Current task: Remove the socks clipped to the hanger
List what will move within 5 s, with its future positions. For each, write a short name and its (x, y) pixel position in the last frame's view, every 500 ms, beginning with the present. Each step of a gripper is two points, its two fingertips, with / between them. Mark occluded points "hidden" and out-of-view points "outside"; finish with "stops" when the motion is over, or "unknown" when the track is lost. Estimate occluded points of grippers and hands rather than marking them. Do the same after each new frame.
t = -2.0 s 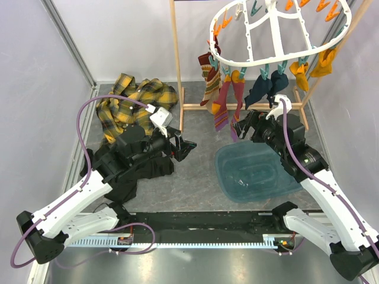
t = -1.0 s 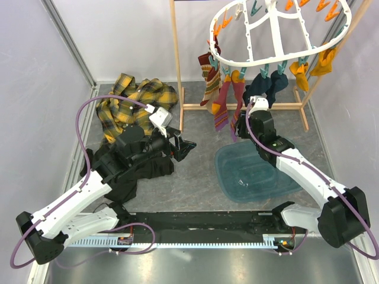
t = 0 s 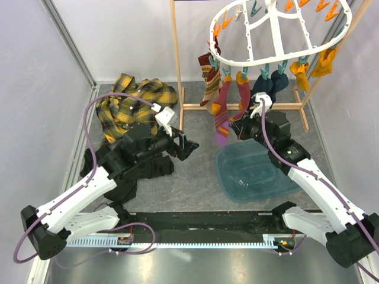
maroon and purple striped sock: (236, 108) (232, 109) (228, 109) (221, 111) (216, 114) (216, 114) (206, 128) (188, 153) (198, 145) (201, 152) (206, 146)
robot's left gripper: (184, 132)/(198, 143) (202, 125)/(215, 137) (214, 133)/(214, 133) (208, 135)/(208, 135) (203, 140)/(203, 140) (203, 142)/(203, 142) (202, 140)/(202, 140) (202, 142)/(202, 142) (202, 147)/(202, 147) (204, 151)/(204, 151) (199, 142)/(204, 151)
robot's right gripper: (230, 124)/(230, 124) (217, 124)/(217, 124) (217, 124)/(217, 124) (231, 89)/(245, 85) (225, 81)/(242, 78) (227, 77)/(244, 74) (240, 68)/(242, 68) (229, 84)/(243, 81) (221, 136)/(232, 124) (197, 164)/(201, 146) (194, 150)/(194, 150)

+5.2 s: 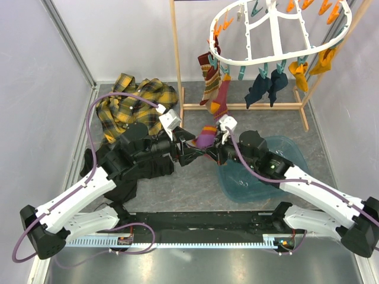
maroon and purple striped sock: (208, 144) (233, 155) (251, 165) (264, 173) stops
maroon and purple striped sock: (220, 105) (219, 105) (219, 105) (219, 105) (220, 105) (221, 105) (221, 107) (216, 113) (213, 115) (213, 122) (213, 125)
robot's left gripper: (195, 137)/(205, 151) (189, 131)/(202, 146) (188, 130)/(201, 145) (187, 129)/(201, 144) (185, 129)/(199, 143) (185, 129)/(199, 143) (183, 128)/(198, 141) (196, 116)/(212, 128) (210, 125)/(210, 125) (213, 135)/(213, 135) (214, 139)/(214, 139)
robot's right gripper: (204, 149)/(204, 149) (256, 148)/(256, 148) (262, 156)/(271, 162) (239, 126)/(254, 129) (211, 105)/(225, 106) (211, 103)/(222, 105) (219, 103)/(219, 103) (213, 108)/(213, 108) (209, 113)/(216, 111) (222, 75)/(238, 74) (216, 72)/(232, 70)

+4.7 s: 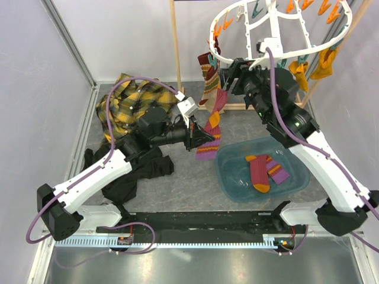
maroon and purple striped sock: (213, 125) (213, 125) (208, 139) (212, 144) (234, 155) (245, 163) (244, 170) (242, 174) stops
mustard yellow sock: (299, 75) (298, 76) (296, 76) (306, 69) (304, 71) (300, 74) (298, 75) (297, 75) (297, 75) (294, 74) (289, 73)
mustard yellow sock: (323, 64) (323, 64) (322, 65) (329, 58) (328, 59) (324, 63) (322, 65) (325, 62) (326, 62) (324, 62) (323, 64)
navy blue sock: hidden hidden (274, 85) (283, 82) (279, 83) (274, 85) (274, 85) (275, 85) (274, 86) (275, 85) (272, 86)
robot's left gripper: (214, 137)/(214, 137) (214, 139)/(214, 139) (215, 139)/(215, 139) (216, 140)/(216, 140) (238, 151)/(238, 151) (256, 154)/(265, 162) (243, 154)/(253, 165) (224, 147)/(236, 162) (205, 138)/(220, 156) stops
robot's right gripper: (220, 69)/(236, 68) (219, 70)/(234, 69) (226, 65)/(226, 65) (222, 90)/(242, 87) (260, 101)/(283, 96) (273, 106)/(298, 103) (270, 101)/(296, 100) (277, 93)/(306, 94) (299, 70)/(329, 73) (304, 75)/(327, 75) (286, 80)/(305, 78)

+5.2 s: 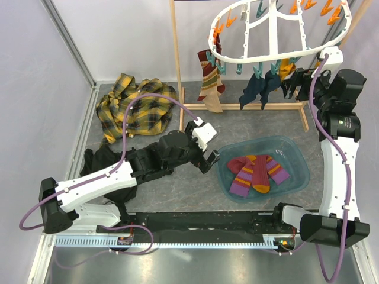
mustard yellow sock: (287, 72) (277, 73) (270, 80) (268, 84) (267, 88) (266, 93) (264, 94) (262, 96) (263, 98) (261, 103) (253, 124)
mustard yellow sock: (323, 64) (320, 67) (311, 70) (304, 69) (300, 69) (296, 71) (294, 73) (290, 78) stops
navy blue sock: (270, 86) (261, 88) (254, 83) (245, 82) (240, 81) (238, 80) hidden hidden hidden hidden (237, 78)
robot's left gripper: (204, 138)/(219, 157) (214, 126)/(230, 144) (228, 111)/(246, 129) (244, 97)/(263, 114) (252, 92)/(271, 108) (265, 101)/(265, 101) (262, 101)/(262, 101) (263, 104)/(263, 104) (263, 104)/(263, 104) (263, 105)/(263, 105) (252, 130)/(252, 130)
robot's right gripper: (282, 81)/(301, 79) (270, 80)/(284, 77) (264, 83)/(274, 81) (267, 84)/(267, 84) (262, 85)/(263, 85) (261, 88)/(265, 86) (266, 71)/(278, 69) (262, 62)/(275, 62) (257, 59)/(268, 60) (264, 55)/(264, 55) (262, 58)/(266, 58)

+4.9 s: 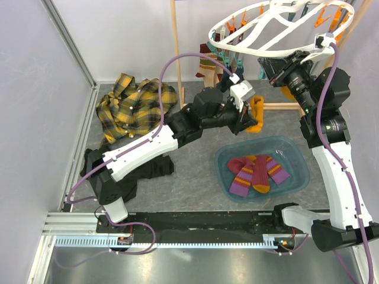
mustard yellow sock: (256, 114) (243, 148) (249, 188) stops
mustard yellow sock: (291, 83) (284, 75) (271, 76) (272, 76) (273, 77) (274, 77) (276, 76) (276, 81) (270, 83) (267, 84) (266, 86)
navy blue sock: (238, 77) (233, 82) (232, 82) (232, 82) (231, 82) (231, 82) (230, 82) (230, 82) hidden hidden hidden
robot's left gripper: (257, 122)/(257, 122) (238, 154)/(238, 154) (243, 176)/(249, 182) (239, 161)/(251, 173) (245, 124)/(261, 138) (255, 88)/(274, 102) (269, 84)/(270, 84) (271, 91)/(271, 91) (264, 91)/(264, 91) (260, 92)/(260, 92) (259, 94)/(259, 94)
robot's right gripper: (264, 58)/(264, 58) (260, 77)/(276, 78) (270, 103)/(291, 104) (278, 82)/(302, 82) (272, 59)/(296, 58) (267, 55)/(291, 50) (267, 50)/(290, 43) (269, 49)/(289, 43) (264, 51)/(289, 40) (262, 52)/(277, 45) (275, 46)/(279, 45)

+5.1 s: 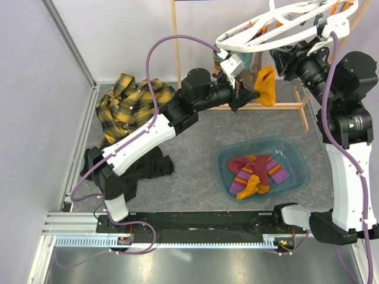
mustard yellow sock: (266, 87) (252, 127) (251, 173) (242, 183) (238, 181) stops
navy blue sock: hidden (232, 81) (231, 82) (231, 83) (230, 82) (230, 82) (230, 81) (236, 79) (245, 74) (244, 74) (233, 79)
robot's left gripper: (259, 94)/(259, 94) (248, 128)/(248, 128) (248, 170)/(249, 172) (236, 158)/(247, 171) (204, 129)/(218, 145) (191, 126)/(206, 141) (187, 125)/(203, 139) (187, 125)/(203, 139) (196, 118)/(214, 132) (198, 80)/(216, 83) (211, 63)/(229, 64)
robot's right gripper: (274, 49)/(280, 47) (266, 69)/(289, 63) (274, 94)/(299, 87) (270, 96)/(294, 90) (260, 92)/(279, 88) (235, 89)/(252, 85) (215, 78)/(234, 78) (232, 71)/(238, 71) (257, 63)/(262, 64) (251, 65)/(251, 65) (239, 71)/(239, 71)

